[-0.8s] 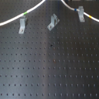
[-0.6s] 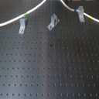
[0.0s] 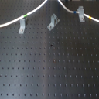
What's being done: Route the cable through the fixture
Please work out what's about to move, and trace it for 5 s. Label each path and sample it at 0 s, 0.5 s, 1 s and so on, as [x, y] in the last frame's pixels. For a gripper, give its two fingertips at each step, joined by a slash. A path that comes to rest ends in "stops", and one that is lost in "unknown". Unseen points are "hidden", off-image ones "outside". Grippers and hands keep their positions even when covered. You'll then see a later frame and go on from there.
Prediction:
white cable: [47, 11] [47, 12] [48, 14] [49, 15] [49, 16] [49, 17] [49, 17] [49, 17] [49, 17] [49, 18] [49, 18]
robot gripper: outside outside outside [52, 9]/[54, 7] [52, 11]/[54, 9] [51, 12]/[53, 11] [51, 12]/[53, 11] [51, 13]/[53, 11] [51, 13]/[53, 12] [51, 14]/[53, 13] [51, 15]/[53, 14]

